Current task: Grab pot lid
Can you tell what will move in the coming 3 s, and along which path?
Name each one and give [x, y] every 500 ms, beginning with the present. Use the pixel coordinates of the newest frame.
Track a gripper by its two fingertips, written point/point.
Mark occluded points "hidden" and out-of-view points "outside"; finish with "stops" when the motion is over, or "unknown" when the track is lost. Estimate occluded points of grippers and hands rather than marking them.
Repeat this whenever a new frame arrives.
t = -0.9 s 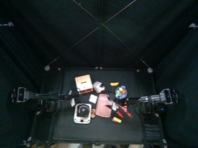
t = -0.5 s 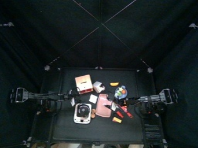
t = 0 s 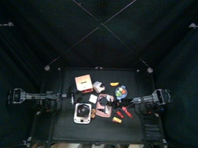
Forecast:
right gripper: [97, 109]/[100, 103] [88, 111]/[90, 104] [82, 113]/[83, 106] [83, 113]/[84, 107] [83, 111]/[84, 109] stops

